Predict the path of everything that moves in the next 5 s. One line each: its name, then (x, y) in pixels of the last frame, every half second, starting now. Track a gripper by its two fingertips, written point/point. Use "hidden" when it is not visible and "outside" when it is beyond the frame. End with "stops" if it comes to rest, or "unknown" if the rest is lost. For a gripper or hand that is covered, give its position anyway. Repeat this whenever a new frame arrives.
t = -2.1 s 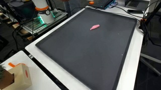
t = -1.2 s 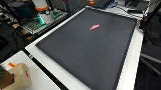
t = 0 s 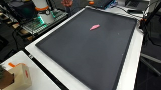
white dough scraper: hidden hidden hidden hidden (88, 1) (98, 5) (101, 10) (103, 14) (105, 16) (104, 17) (103, 19)
gripper: outside outside outside outside outside (101, 6)/(101, 6) (102, 12)/(102, 12) (103, 16)/(103, 15) (106, 17)/(106, 17) (106, 18)/(106, 18) (105, 22)/(105, 21)

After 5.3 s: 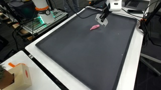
white dough scraper: (102, 20) (96, 22) (92, 23) (89, 24) (87, 24) (87, 24) (90, 19) (94, 17) (98, 16) (100, 15) (101, 15)
gripper: (102, 22)/(102, 22) (96, 22)/(96, 22) (91, 24)/(91, 23) (87, 24)/(88, 24) (85, 24)/(86, 24) (86, 23)/(86, 23) (90, 20)/(90, 19) (94, 16)/(94, 16) (98, 17)/(98, 17) (102, 17)/(102, 17) (102, 17)/(103, 17)

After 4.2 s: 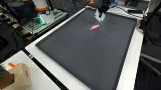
white dough scraper: (100, 16) (100, 15) (101, 14) (100, 11) (98, 7) (98, 9) (97, 15) (96, 22) (95, 24) (94, 24) (94, 25)
gripper: (100, 17)/(100, 17) (103, 17)/(103, 17) (102, 16)/(102, 16) (100, 11)/(100, 11) (99, 8)/(99, 8) (98, 9)/(99, 9) (99, 18)/(99, 18) (96, 23)/(96, 23) (95, 25)/(95, 25) stops

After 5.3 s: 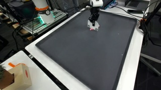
white dough scraper: (93, 25) (92, 25) (92, 25) (95, 26) (95, 26) (94, 26) (92, 26) (91, 24) (91, 20) (92, 16) (93, 13)
gripper: (94, 26)/(94, 26) (92, 25)/(92, 25) (92, 26)/(93, 25) (96, 27)/(96, 26) (96, 27)/(96, 27) (95, 27)/(95, 27) (92, 27)/(92, 27) (90, 26)/(90, 26) (91, 22)/(91, 22) (92, 16)/(92, 16) (92, 16)/(92, 16)

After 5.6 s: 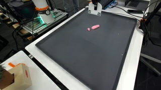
white dough scraper: (95, 9) (99, 9) (102, 12) (104, 15) (105, 15) (105, 16) (103, 17) (100, 19) (98, 24) (94, 25) (90, 25)
gripper: (96, 10)/(96, 10) (101, 10)/(101, 10) (102, 13)/(103, 13) (106, 16)/(106, 16) (107, 16)/(107, 16) (107, 17)/(107, 17) (103, 18)/(103, 18) (100, 21)/(100, 21) (97, 25)/(97, 25) (94, 24)/(94, 24) (89, 24)/(90, 24)

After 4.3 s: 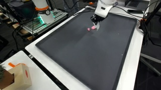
white dough scraper: (96, 25) (92, 25) (89, 24) (86, 24) (86, 24) (86, 23) (87, 22) (90, 19) (93, 13) (96, 5) (99, 0)
gripper: (95, 25)/(96, 24) (91, 24)/(92, 24) (88, 23)/(88, 23) (86, 23)/(86, 23) (85, 24)/(86, 24) (86, 23)/(86, 23) (86, 23)/(87, 23) (89, 20)/(90, 20) (93, 15)/(93, 15) (96, 5)/(96, 5) outside

